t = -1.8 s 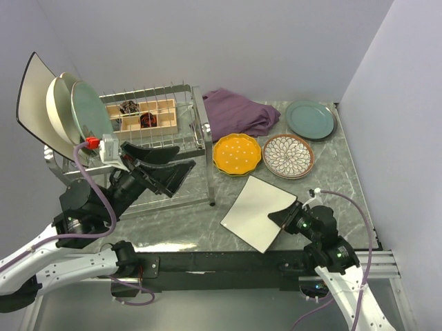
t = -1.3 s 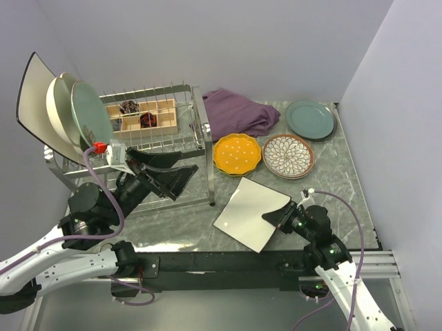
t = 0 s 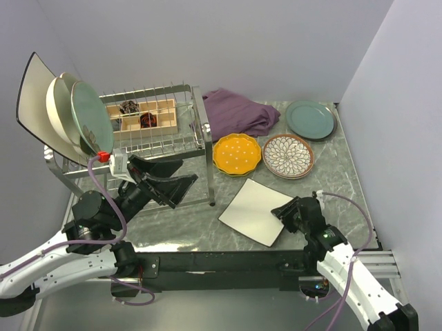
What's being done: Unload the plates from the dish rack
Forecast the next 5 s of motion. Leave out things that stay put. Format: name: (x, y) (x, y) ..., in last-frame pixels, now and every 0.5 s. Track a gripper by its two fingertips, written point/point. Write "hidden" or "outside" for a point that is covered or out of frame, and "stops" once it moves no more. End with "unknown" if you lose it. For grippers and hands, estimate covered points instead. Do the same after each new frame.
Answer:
robot's left gripper: (183, 161)/(196, 174) (182, 161)/(196, 174) (181, 161)/(195, 174) (170, 140)/(187, 150) (98, 100)/(131, 95) (75, 105)/(105, 97) (72, 115)/(102, 108) (112, 90)/(151, 90) (97, 98)/(133, 93) (72, 109)/(106, 100) (73, 117)/(101, 110)
robot's right gripper: (273, 212)/(278, 218) (280, 212)/(289, 223) (278, 210)/(288, 222) (289, 174)/(304, 188) (270, 170)/(287, 172) stops

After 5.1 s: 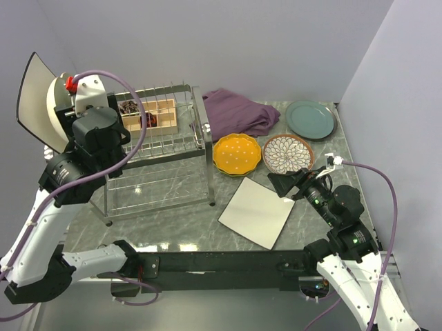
mint green flower plate: hidden hidden (88, 117) (90, 115) (94, 112) (99, 104) (105, 99) (147, 105) (204, 116) (255, 127) (261, 140)
robot's left gripper: (73, 118)/(100, 111) (80, 120)/(97, 115) (84, 118)/(97, 114) (86, 117)/(86, 117) (88, 110)/(88, 110) (90, 103)/(90, 103) (98, 97)/(98, 97) (103, 83)/(103, 83) (149, 72)/(149, 72) (231, 122)/(231, 122) (239, 135)/(239, 135)
robot's right gripper: (269, 173)/(286, 172) (269, 174)/(285, 172) (269, 174)/(285, 172) (270, 174)/(286, 172) (270, 174)/(286, 172) (270, 174)/(286, 172) (270, 174)/(286, 172) (269, 173)/(286, 171) (269, 171)/(284, 168) (287, 167)/(292, 158) (290, 153)/(295, 153)

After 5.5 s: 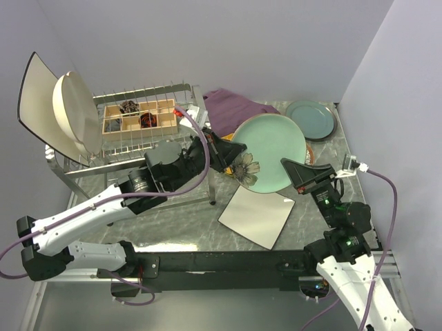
mint green flower plate: (268, 153) (286, 145) (303, 137) (321, 129) (370, 155) (356, 175) (346, 177) (340, 169) (337, 162) stops
robot's left gripper: (244, 145)/(244, 145) (244, 140)/(254, 144) (234, 137)/(255, 146) (228, 155)/(249, 167) (225, 178)/(243, 193) (220, 177)/(236, 194) (217, 175)/(234, 191) (212, 173)/(230, 187) (204, 169)/(222, 183) stops
robot's right gripper: (282, 158)/(282, 158) (290, 164)/(290, 164) (309, 156)/(309, 157) (331, 140)/(333, 142) (376, 164)/(377, 167) (362, 184)/(363, 186) (351, 187)/(351, 190) (344, 176)/(345, 185) (339, 170)/(342, 180) (342, 175)/(346, 188) (319, 124)/(335, 142)

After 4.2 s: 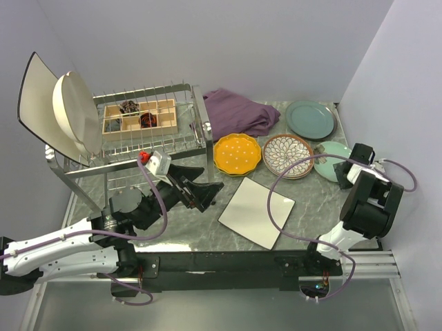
robot's left gripper: (203, 169)/(222, 182) (203, 168)/(222, 182) (202, 169)/(220, 182) (159, 128)/(183, 135) (108, 102)/(141, 99) (65, 108)/(92, 102) (65, 120)/(89, 114) (58, 118)/(82, 111) (54, 116)/(77, 109) (59, 118)/(74, 114) (59, 120)/(69, 117)
robot's right gripper: (338, 171)/(342, 184) (340, 159)/(347, 173) (303, 119)/(321, 130) (283, 155)/(299, 153) (279, 160)/(295, 157) (282, 159)/(299, 157) (284, 159)/(302, 157) stops

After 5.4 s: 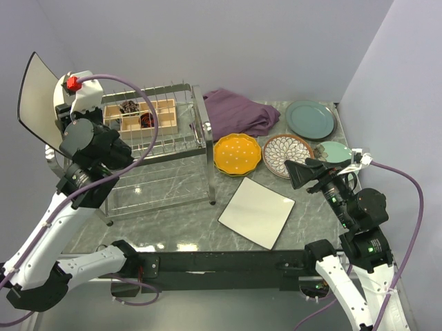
cream divided plate: (77, 113) (78, 112) (80, 108) (80, 107) (77, 105) (75, 97) (76, 89) (84, 81) (102, 78) (138, 85) (222, 121)
robot's left gripper: (57, 121)/(68, 118) (60, 120)/(61, 119) (62, 113)/(64, 112) (60, 111)/(61, 110) (54, 107)/(55, 107) (57, 97)/(58, 97) (53, 90)/(54, 89) (61, 82)/(62, 82) (66, 87)/(67, 87) (100, 90)/(101, 90) (190, 113)/(191, 113)
robot's right gripper: (286, 160)/(305, 158) (287, 160)/(306, 158) (287, 160)/(306, 158) (287, 160)/(306, 158) (287, 160)/(306, 158) (287, 160)/(306, 158) (287, 159)/(306, 157) (287, 158)/(306, 157) (287, 158)/(306, 157) (286, 158)/(305, 157) (276, 171)/(290, 159)

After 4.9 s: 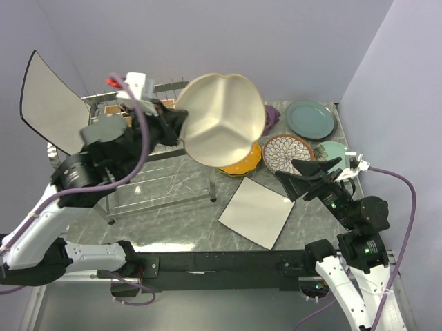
cream divided plate: (220, 120) (236, 132) (251, 145) (267, 157) (278, 162) (305, 175) (325, 195) (331, 203) (333, 207) (335, 210) (336, 210)
robot's left gripper: (183, 110)/(184, 110) (215, 126)/(216, 126) (233, 140)/(234, 140) (237, 144)/(240, 145) (237, 131)/(257, 139) (209, 129)/(228, 138) (207, 143)/(227, 153) (198, 148)/(216, 157) (189, 147)/(205, 156) (177, 148)/(192, 157) (174, 151)/(189, 159)
robot's right gripper: (277, 170)/(291, 159) (278, 169)/(285, 160) (284, 160)/(287, 158) (285, 159)/(286, 160) (298, 167)/(299, 169) (324, 185)/(326, 188) (344, 210)/(345, 214) (346, 226)/(347, 230) (345, 227)/(346, 232) (347, 226)/(347, 230) (348, 220)/(349, 231)

